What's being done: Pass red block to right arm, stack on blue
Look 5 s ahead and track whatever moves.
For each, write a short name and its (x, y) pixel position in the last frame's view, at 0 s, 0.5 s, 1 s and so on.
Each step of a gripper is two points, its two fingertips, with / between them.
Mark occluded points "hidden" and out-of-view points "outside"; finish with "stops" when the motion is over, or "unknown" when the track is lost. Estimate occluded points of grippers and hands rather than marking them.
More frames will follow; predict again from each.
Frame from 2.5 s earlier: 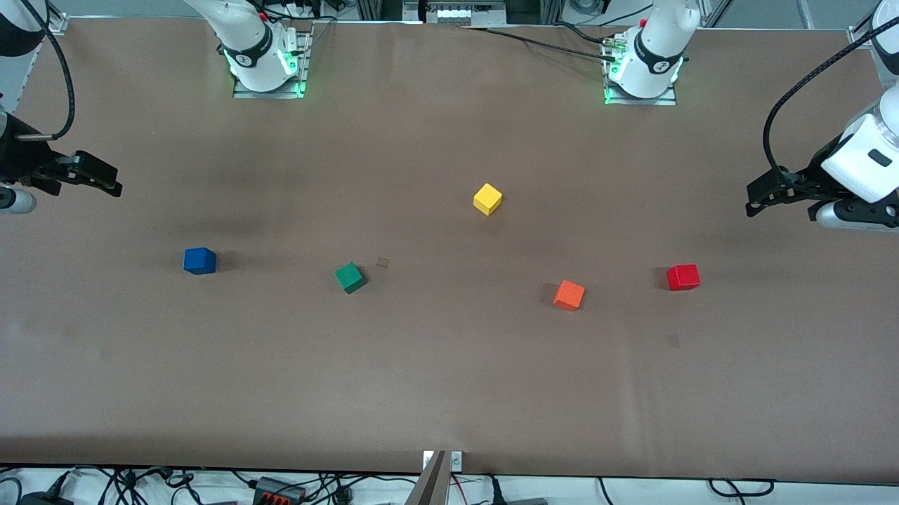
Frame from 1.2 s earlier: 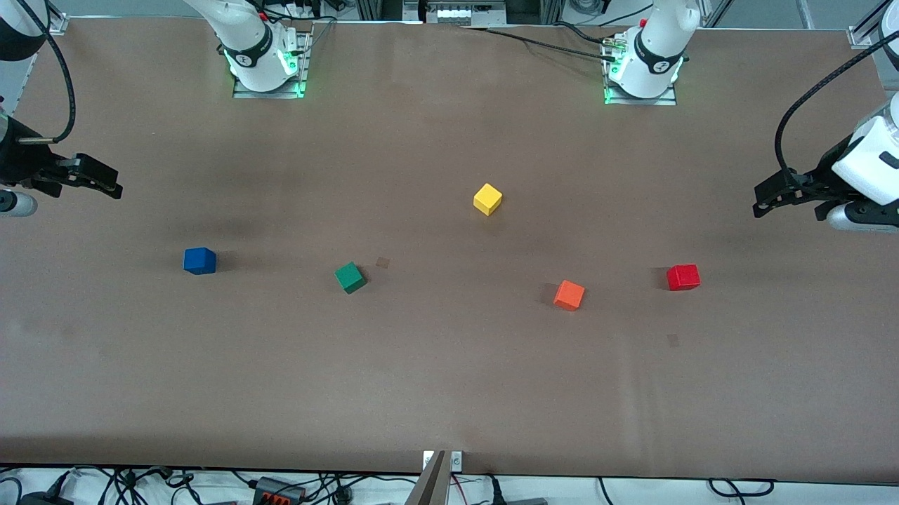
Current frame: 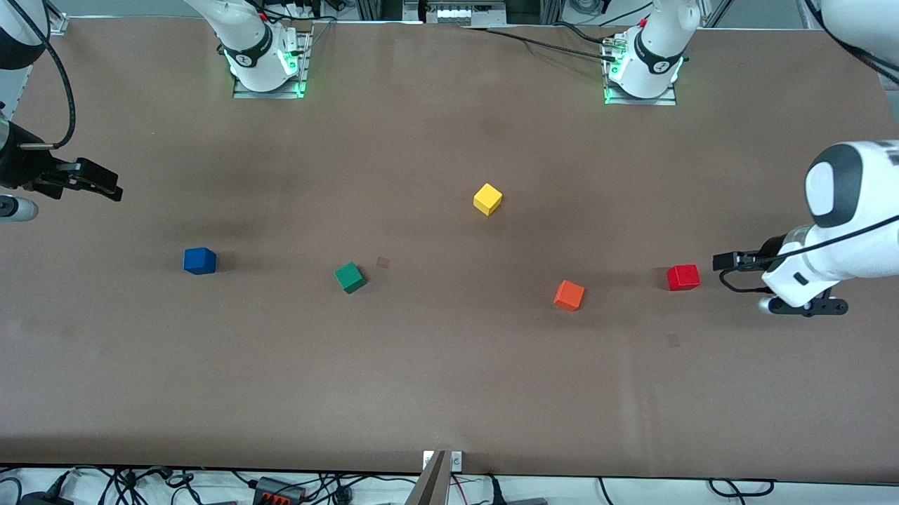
red block: (683, 278) (683, 278) (683, 278) (683, 278) (683, 278) (684, 277) (688, 272) (672, 255) (600, 242) (528, 229) (473, 223)
robot's left gripper: (715, 265)/(759, 266) (696, 287)/(737, 291) (676, 286)/(714, 290) (665, 282)/(702, 285) (668, 281)/(702, 283) (673, 282)/(694, 283) (677, 273)/(700, 276) (657, 248)/(680, 259) (584, 215)/(594, 239) (540, 203)/(537, 235) (454, 206)/(452, 240)
robot's right gripper: (62, 194)/(117, 196) (64, 193)/(119, 195) (62, 192)/(116, 195) (61, 192)/(116, 195) (72, 195)/(127, 197) (180, 210)/(232, 199) (255, 190)/(299, 172) (277, 217)/(301, 201) (332, 220)/(342, 207) (377, 228)/(374, 224) (409, 226)/(405, 226)

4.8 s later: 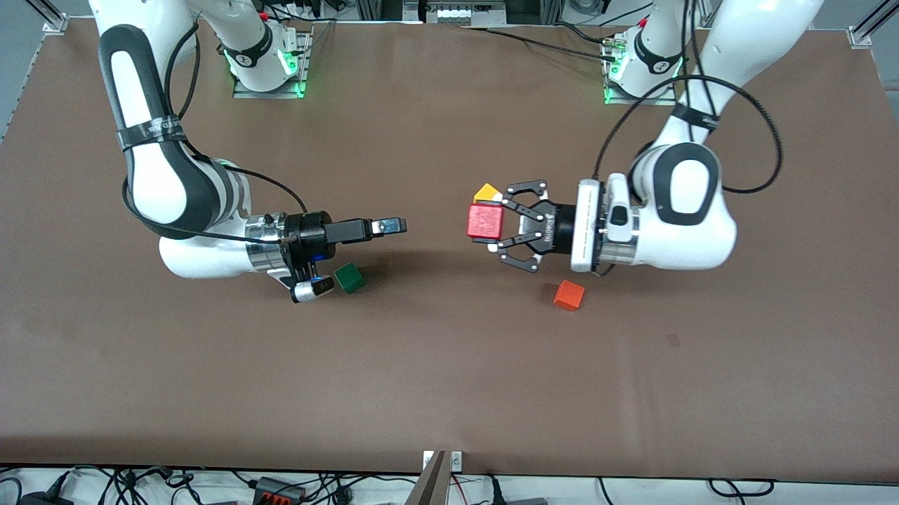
red block: (485, 222) (455, 225) (444, 226) (443, 226) (440, 225) (439, 226) (431, 232) (392, 246) (319, 255) (237, 254) (217, 254)
robot's left gripper: (475, 205)/(472, 237) (441, 211)/(441, 244) (432, 211)/(433, 244) (432, 211)/(433, 244) (427, 207)/(428, 240) (429, 204)/(430, 244) (465, 201)/(464, 257) (550, 204)/(542, 258) (604, 191)/(605, 237) (663, 200)/(691, 237) (705, 173)/(755, 198)
robot's right gripper: (406, 225)/(402, 224) (431, 221)/(429, 222) (440, 219)/(439, 220) (440, 219)/(440, 219) (446, 220)/(445, 218) (447, 222)/(446, 219) (444, 227)/(444, 223) (395, 247)/(400, 241) (315, 256)/(330, 249) (224, 254)/(245, 247) (165, 250)/(188, 245)

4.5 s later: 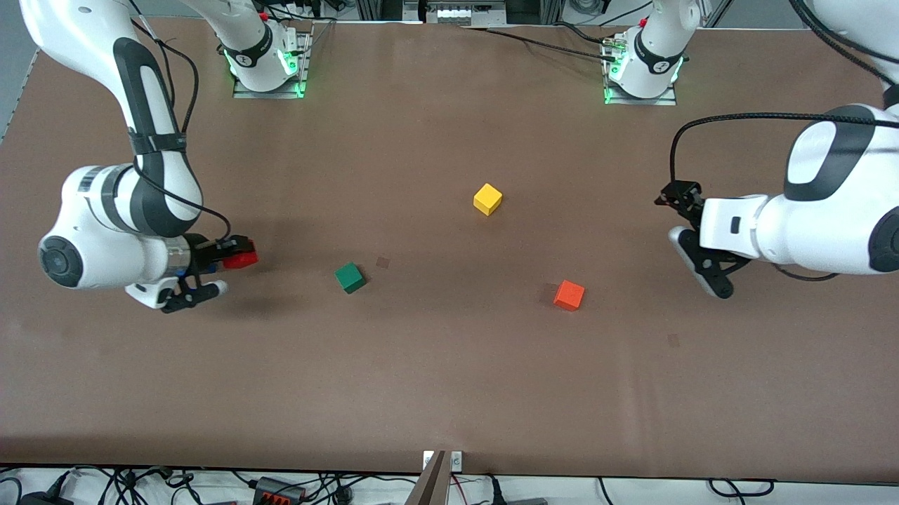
red block: (239, 254) (219, 254) (199, 254) (188, 252) stops
robot's left gripper: (657, 200)/(683, 237) (704, 174)/(752, 201) (724, 190)/(782, 196) (741, 190)/(797, 193) stops
robot's right gripper: (232, 255)/(252, 247) (167, 250)/(190, 245) (164, 257)/(187, 253) (175, 250)/(198, 248) (171, 250)/(195, 248) (173, 249)/(196, 247) (174, 249)/(197, 247) (172, 252)/(199, 250) (152, 252)/(193, 251) (105, 237)/(155, 237) (59, 218)/(115, 218)

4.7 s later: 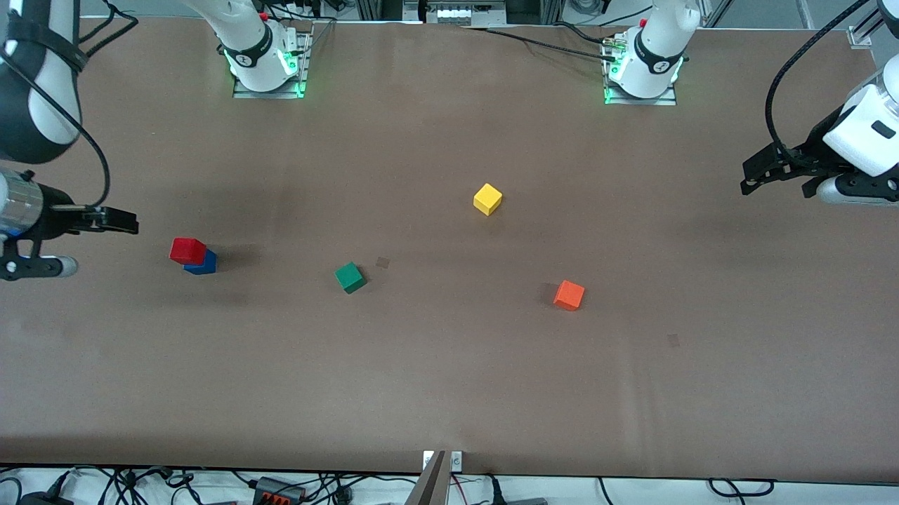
robot's right gripper: (80, 228)/(133, 228) (53, 216)/(110, 216) (44, 215)/(102, 216) (26, 208)/(81, 212) (24, 209)/(79, 213) (30, 211)/(85, 214) (48, 196)/(101, 199) (51, 186)/(104, 189) (47, 188)/(103, 191) (51, 182)/(108, 185) (44, 183)/(101, 186)

